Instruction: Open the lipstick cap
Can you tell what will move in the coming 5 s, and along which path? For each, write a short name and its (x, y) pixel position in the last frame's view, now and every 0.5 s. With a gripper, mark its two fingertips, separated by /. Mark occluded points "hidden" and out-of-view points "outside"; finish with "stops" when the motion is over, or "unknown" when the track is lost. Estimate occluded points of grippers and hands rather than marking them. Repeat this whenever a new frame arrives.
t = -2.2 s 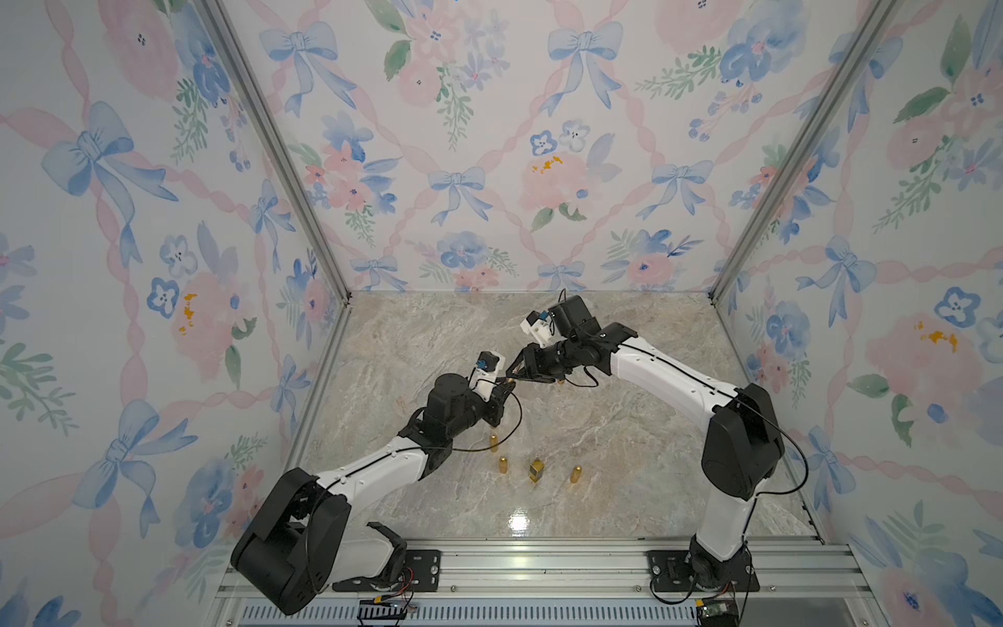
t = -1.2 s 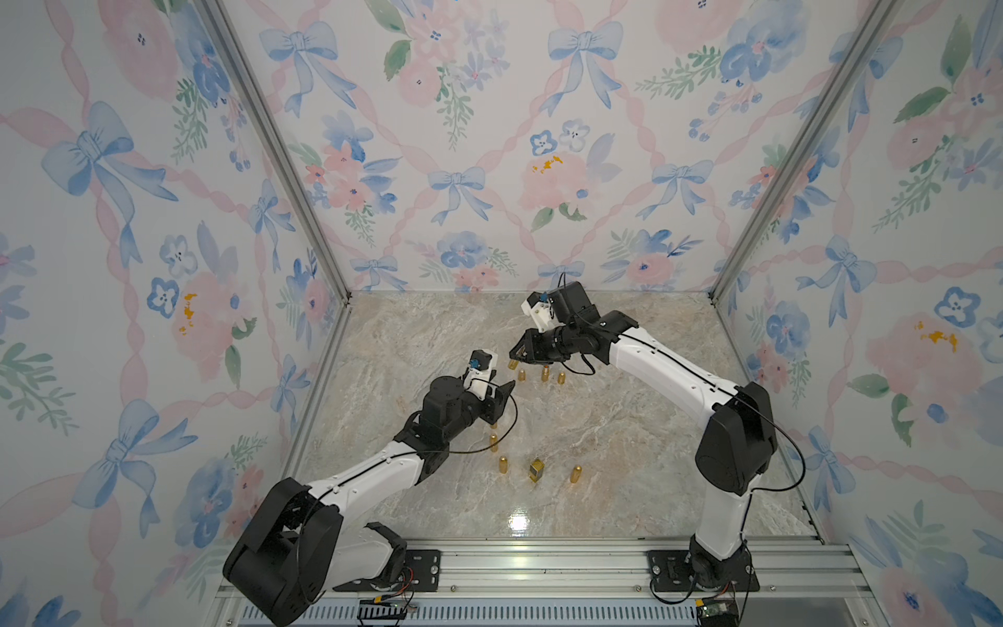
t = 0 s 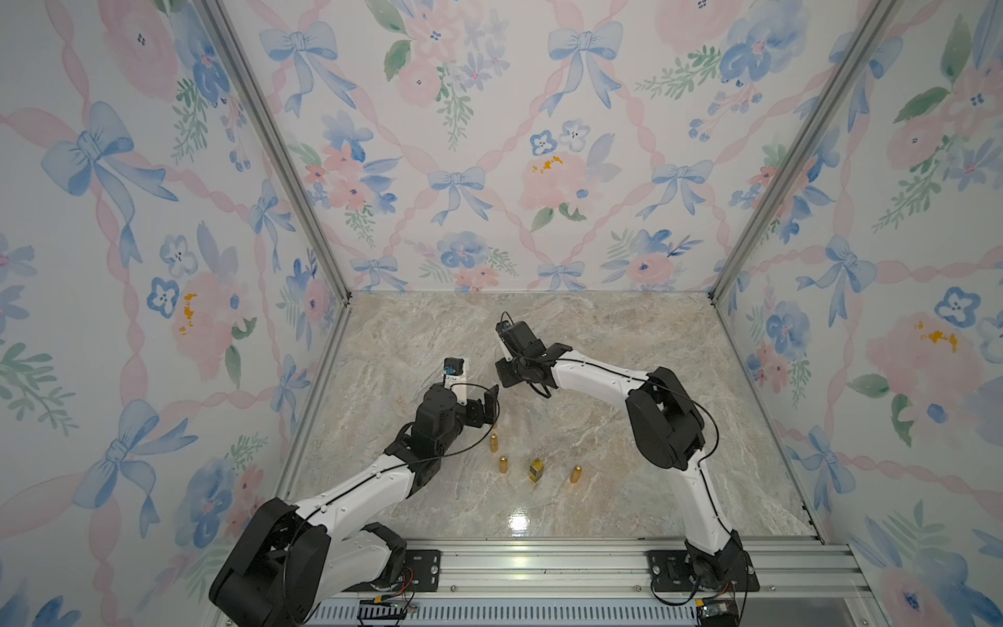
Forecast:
robot's left gripper: (460, 381)/(497, 388) (460, 382)/(498, 388) (460, 381)/(497, 388) (459, 381)/(496, 387) (457, 378)/(495, 383) (447, 385)/(486, 386) (435, 392)/(474, 389) (431, 395)/(470, 390) (430, 395)/(469, 390) (430, 395)/(469, 391) (462, 382)/(496, 391)
robot's right gripper: (502, 370)/(507, 368) (500, 367)/(506, 365) (501, 370)/(507, 368) (497, 373)/(507, 368) (498, 375)/(515, 367) (494, 386)/(518, 379) (485, 410)/(508, 408) (487, 420)/(503, 420) (490, 421)/(500, 421) (494, 419)/(501, 419) (527, 386)/(534, 386)

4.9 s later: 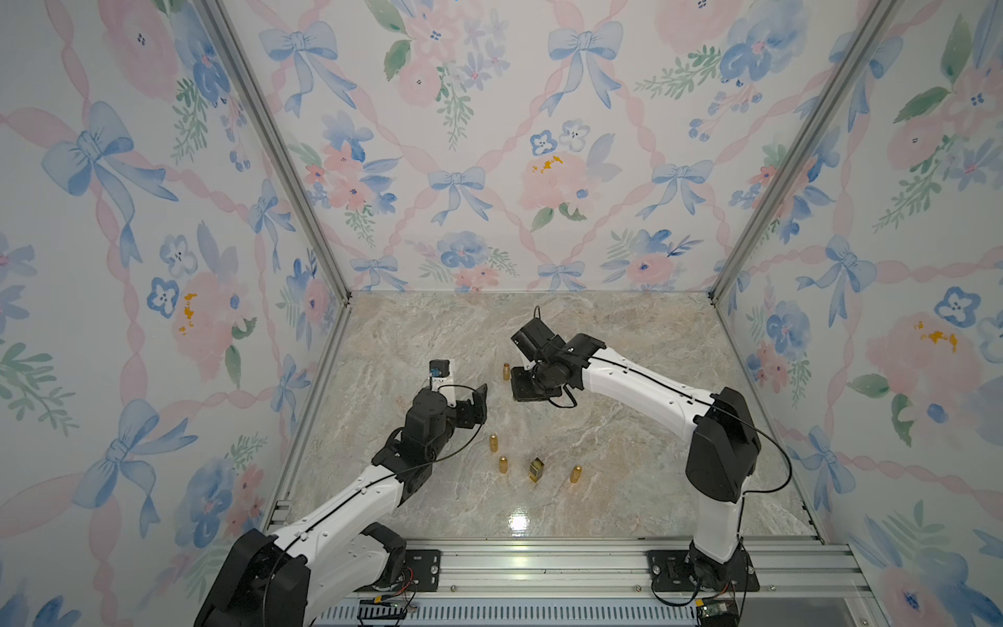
gold lipstick cap: hidden hidden hidden hidden (545, 394) (547, 393) (548, 392) (549, 392) (554, 387) (583, 380) hidden
robot's left gripper: (450, 383)/(486, 387) (506, 392)/(530, 413) (537, 399)/(548, 413) (542, 400)/(547, 409) (542, 400)/(547, 406) (541, 400)/(545, 406) (541, 400)/(545, 406) (541, 399)/(545, 405) (545, 394)/(550, 400) (539, 400)/(544, 406) (551, 392)/(556, 398)
robot's right gripper: (516, 393)/(523, 393) (547, 386)/(553, 386) (542, 397)/(548, 397) (540, 400)/(546, 401) (538, 398)/(548, 399) (544, 392)/(554, 393) (544, 389)/(552, 390) (546, 388)/(551, 389) (554, 383)/(559, 384) (581, 372)/(586, 374) (606, 385)/(612, 387)

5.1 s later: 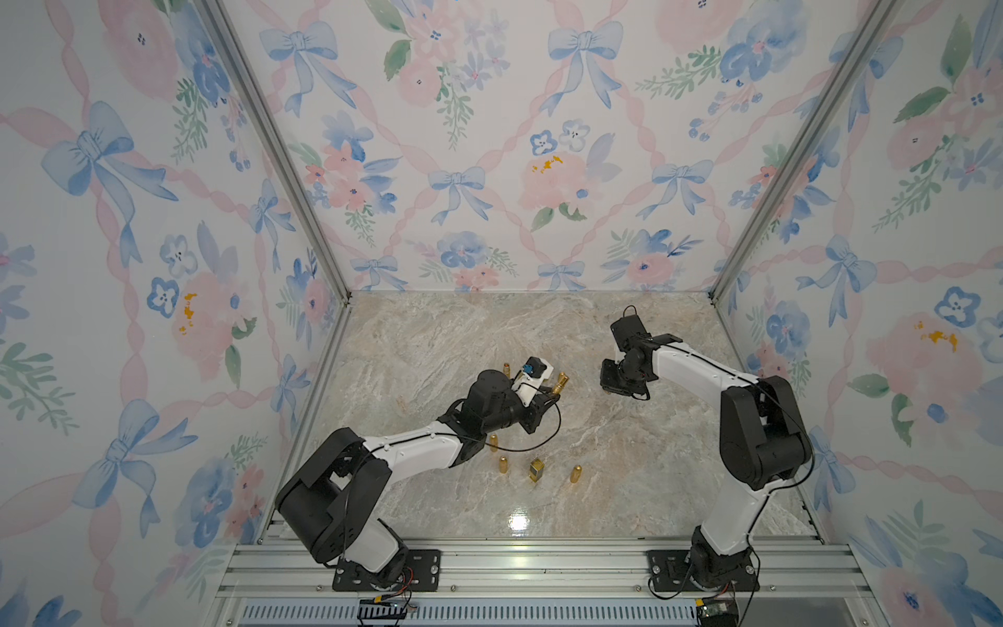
gold lipstick base: (559, 386) (561, 381) (561, 381) (561, 381) (561, 376) (563, 376) (563, 376) (564, 376) (575, 377) (583, 378) hidden
robot's left gripper: (554, 392)/(559, 397) (554, 387)/(559, 392) (554, 387)/(559, 392) (554, 387)/(559, 392) (555, 382)/(560, 387) (559, 382)/(564, 387) (560, 382)/(565, 387) (559, 381)/(564, 386) (546, 374)/(567, 393) (525, 377)/(558, 397) (521, 379)/(555, 395)
robot's right gripper: (605, 388)/(612, 389) (595, 377)/(601, 377) (590, 378)/(599, 379) (588, 375)/(605, 376) (580, 365)/(602, 368) (554, 376)/(570, 380) (555, 375)/(564, 377) (558, 374)/(563, 376) (574, 370)/(580, 371) stops

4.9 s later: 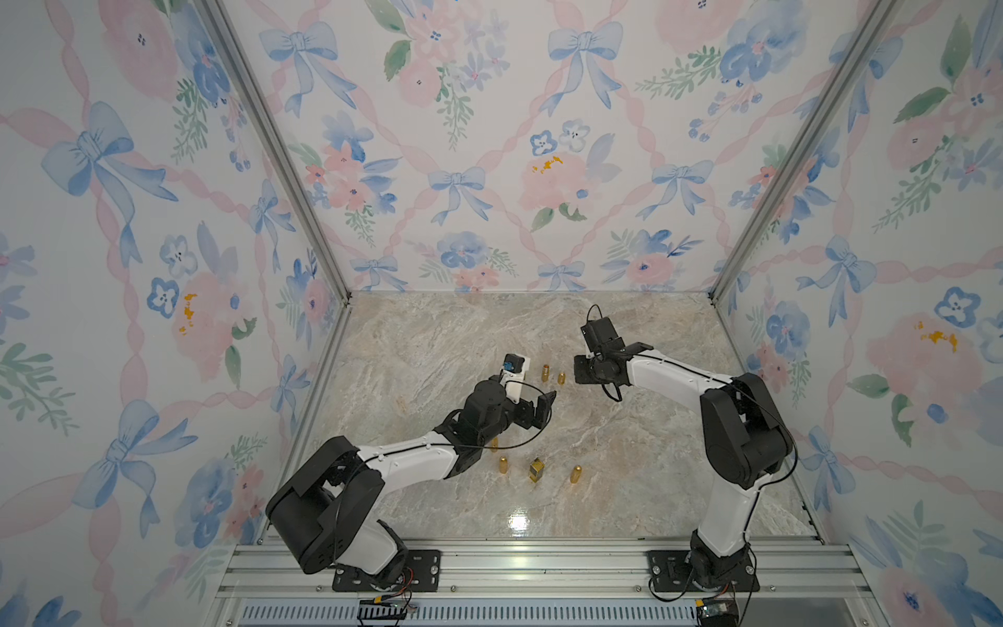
robot's left gripper: (521, 378)/(555, 394) (522, 380)/(556, 396) (521, 380)/(555, 395) (519, 380)/(553, 396) (514, 374)/(550, 389) (482, 374)/(521, 382) (448, 389)/(487, 388) (431, 397)/(470, 389) stops
robot's right gripper: (580, 372)/(587, 372) (578, 372)/(584, 371) (577, 372)/(584, 371) (573, 374)/(585, 373) (571, 362)/(589, 360) (550, 373)/(573, 368) (507, 422)/(531, 414) (489, 445)/(509, 438) (485, 443)/(499, 438) stops

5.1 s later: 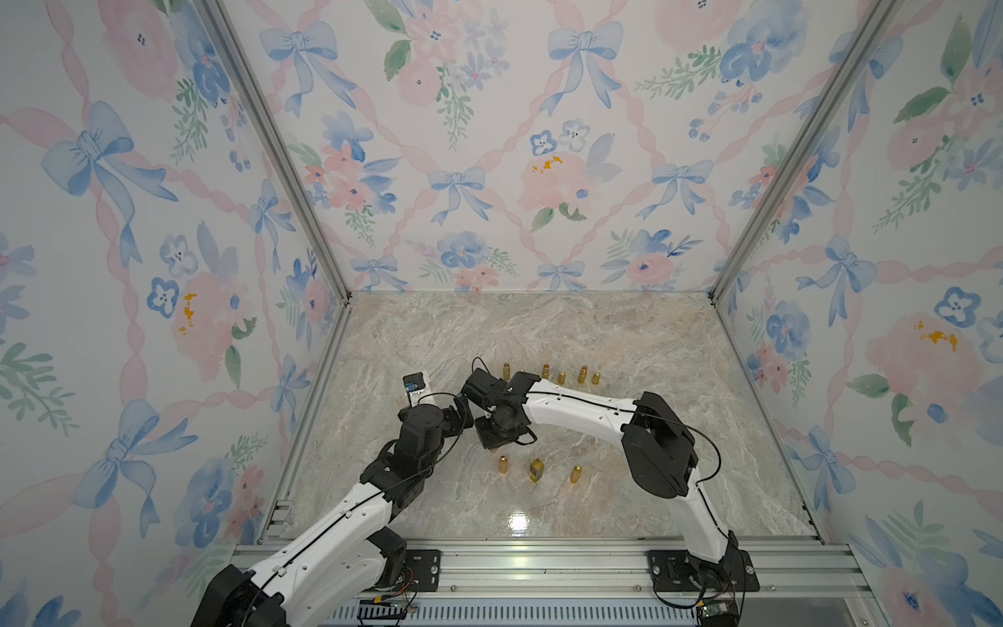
robot's left gripper: (426, 400)/(465, 392) (435, 396)/(474, 393) (490, 393)/(520, 409) (531, 414)/(544, 431) (538, 416)/(544, 424) (537, 414)/(542, 420) (535, 413)/(540, 418) (532, 411)/(538, 416) (533, 404)/(539, 410) stops
robot's right gripper: (490, 442)/(497, 439) (506, 418)/(513, 416) (540, 402)/(547, 400) (537, 408)/(543, 408) (536, 411)/(542, 410) (533, 408)/(546, 406) (534, 400)/(543, 399) (534, 397)/(541, 397) (537, 389)/(543, 389) stops

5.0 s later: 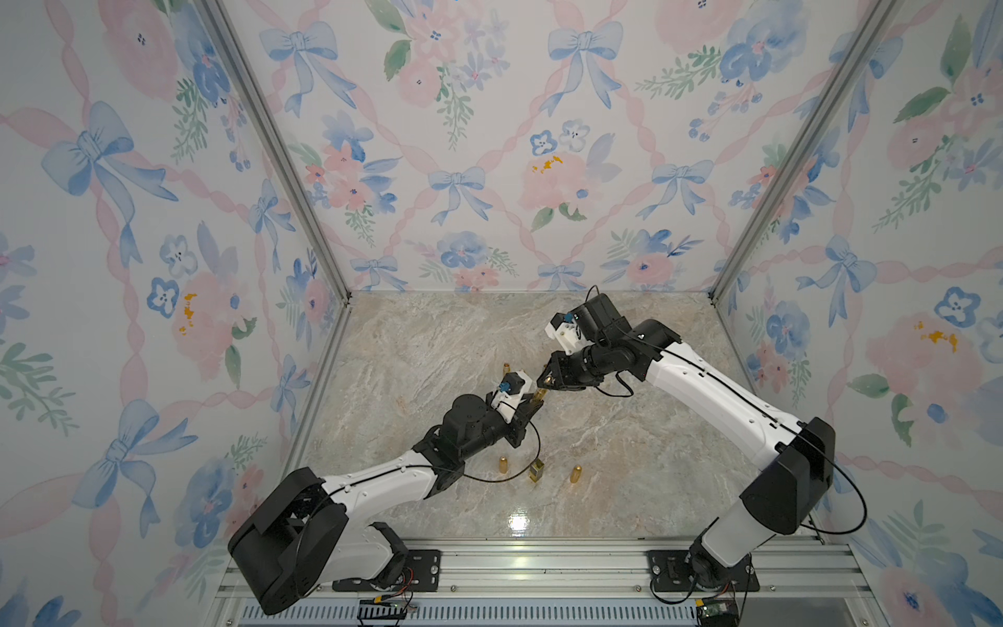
gold lipstick base: (539, 395) (527, 412) (504, 400) (489, 395) (485, 392) (484, 393) (483, 392) (494, 391) (502, 394) stops
gold lipstick cap: (542, 389) (553, 371) hidden hidden hidden hidden hidden (522, 397) stops
robot's left gripper: (535, 398)/(541, 404) (522, 419)/(527, 424) (501, 404)/(507, 408) (485, 404)/(492, 407) (483, 402)/(490, 404) (482, 402)/(489, 404) (481, 401)/(488, 404) (491, 399)/(498, 402) (503, 399)/(509, 403) stops
robot's right gripper: (540, 383)/(546, 383) (552, 370)/(558, 371) (544, 380)/(551, 379) (526, 394)/(533, 393) (522, 392)/(528, 391) (517, 394)/(525, 393) (514, 395)/(529, 392) (519, 384)/(540, 381) (504, 392)/(521, 393) (500, 392)/(511, 393) (499, 389)/(505, 389)

